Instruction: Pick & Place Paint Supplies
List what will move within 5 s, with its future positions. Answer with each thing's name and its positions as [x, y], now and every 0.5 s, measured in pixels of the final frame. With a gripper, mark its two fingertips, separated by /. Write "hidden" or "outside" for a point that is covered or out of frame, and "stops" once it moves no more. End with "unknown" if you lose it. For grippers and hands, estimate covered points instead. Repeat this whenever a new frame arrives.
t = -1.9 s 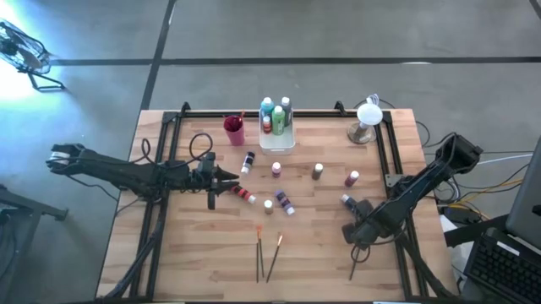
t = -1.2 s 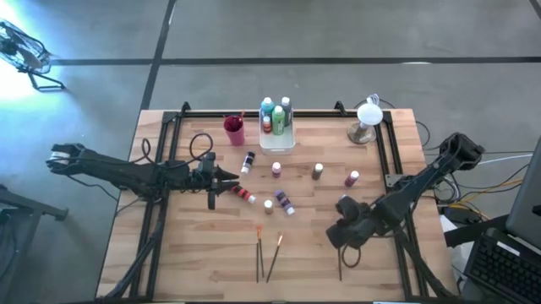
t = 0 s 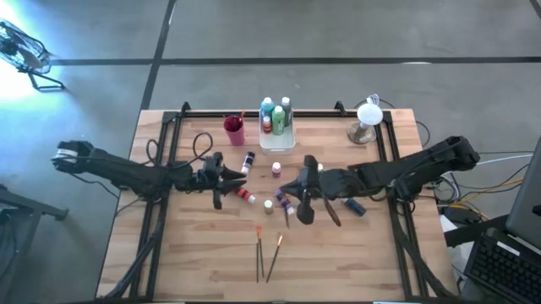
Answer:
dark paintbrush with brown bristles: [284, 205] [278, 203] [272, 201] [270, 200] [270, 200] [270, 197] [260, 186] [243, 154] [231, 121] [232, 111] [236, 116]
robot's left gripper: [246, 176]/[247, 181] [265, 181]/[265, 190] [270, 186]/[269, 198] [271, 187]/[269, 199] [277, 188]/[275, 198] [276, 191]/[275, 191] [266, 184]/[266, 184] [244, 146]/[244, 147] [232, 108]/[232, 108] [235, 102]/[235, 102] [238, 104]/[238, 104]
robot's right gripper: [282, 189]/[282, 189] [267, 189]/[267, 189] [267, 188]/[267, 188] [266, 187]/[266, 187] [266, 187]/[266, 187] [267, 188]/[267, 188] [274, 183]/[275, 180] [295, 175]/[300, 166] [304, 168]/[309, 161] [308, 163]/[313, 157] [308, 162]/[314, 154]

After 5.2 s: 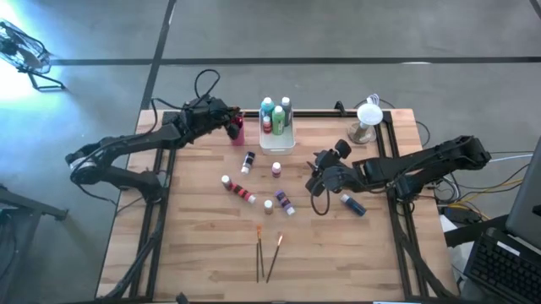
robot's left gripper: [239, 108]/[239, 108] [236, 113]/[237, 114] [235, 112]/[237, 114] [235, 104]/[236, 106] [242, 132]/[242, 135] [247, 153]/[248, 157] [243, 170]/[244, 173] [240, 185]/[240, 188] [235, 195]/[235, 198] [237, 199]/[238, 207] [247, 211]/[249, 219]
robot's right gripper: [308, 162]/[314, 154] [309, 161]/[314, 155] [309, 161]/[314, 155] [308, 162]/[314, 154] [309, 161]/[314, 153] [310, 159]/[313, 154] [311, 158]/[312, 155] [310, 159]/[312, 156] [303, 176]/[306, 169] [297, 202]/[296, 191] [302, 197]/[301, 189]

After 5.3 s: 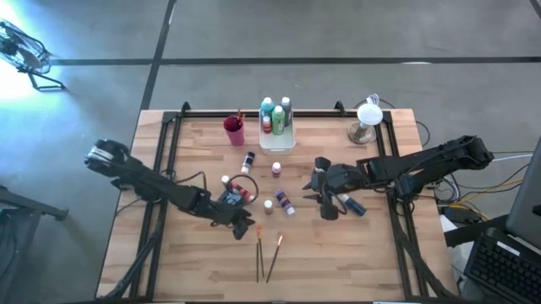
paintbrush with wide orange bristles: [261, 252] [261, 252] [261, 252] [261, 252] [260, 251] [260, 245] [260, 241] [255, 240] [248, 242] [245, 239] [243, 238]
robot's left gripper: [251, 216]/[255, 222] [254, 221]/[259, 226] [255, 223]/[261, 228] [258, 227]/[264, 232] [257, 225]/[263, 230] [257, 222]/[263, 227] [256, 218]/[259, 221] [258, 221]/[258, 221] [263, 222]/[263, 222] [251, 210]/[251, 210] [250, 213]/[253, 216]

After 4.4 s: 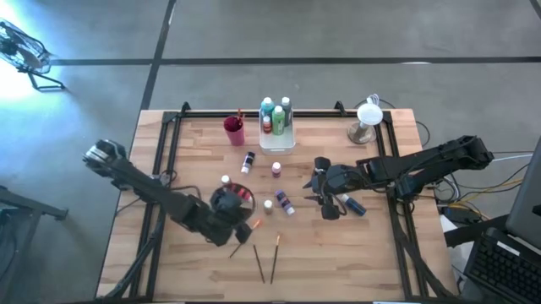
paintbrush with wide orange bristles: [245, 239] [243, 238] [243, 238] [244, 238] [244, 238] [243, 239] [236, 231] [231, 181] [235, 132] [228, 115] [230, 108]
robot's left gripper: [253, 212]/[253, 212] [250, 213]/[252, 215] [252, 211]/[259, 220] [254, 214]/[262, 222] [255, 216]/[261, 222] [256, 220]/[256, 221] [253, 216]/[253, 216] [241, 156]/[241, 156] [239, 110]/[239, 110] [225, 95]/[225, 95] [230, 92]/[230, 92]
robot's right gripper: [305, 198]/[304, 189] [305, 197]/[304, 189] [305, 197]/[304, 187] [305, 197]/[304, 188] [305, 196]/[304, 189] [305, 197]/[304, 188] [305, 197]/[304, 188] [303, 197]/[302, 189] [299, 194]/[298, 184] [299, 193]/[298, 184] [298, 183]/[299, 176]

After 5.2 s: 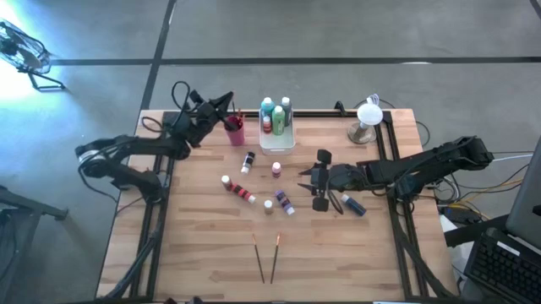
paintbrush with wide orange bristles: [233, 107] [235, 114] [234, 121] [235, 123] stops
robot's left gripper: [233, 92]/[233, 92] [237, 101]/[237, 101] [235, 109]/[235, 109] [236, 112]/[237, 113] [230, 103]/[236, 109] [243, 134]/[246, 143] [248, 168]/[249, 178] [251, 177]/[252, 185] stops
robot's right gripper: [298, 184]/[299, 175] [298, 183]/[300, 172] [298, 177]/[300, 168] [298, 177]/[300, 169] [298, 178]/[300, 168] [296, 158]/[300, 148] [292, 164]/[296, 153] [293, 160]/[297, 151] [292, 170]/[296, 160] [285, 178]/[288, 168] [278, 172]/[282, 160]

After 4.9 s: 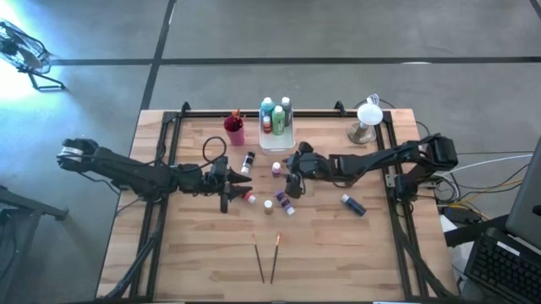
magenta paint bottle with white cap: [276, 170] [276, 170] [276, 170] [276, 170] [276, 170] [276, 169] [276, 169] [276, 169] [276, 168] [278, 164] [283, 156]
robot's right gripper: [278, 174]/[282, 163] [275, 169]/[280, 158] [273, 169]/[278, 159] [273, 169]/[278, 158] [272, 172]/[277, 161] [273, 172]/[277, 161] [273, 170]/[277, 160] [273, 170]/[277, 160] [272, 170]/[277, 158] [273, 165]/[276, 158] [279, 155]/[281, 150]

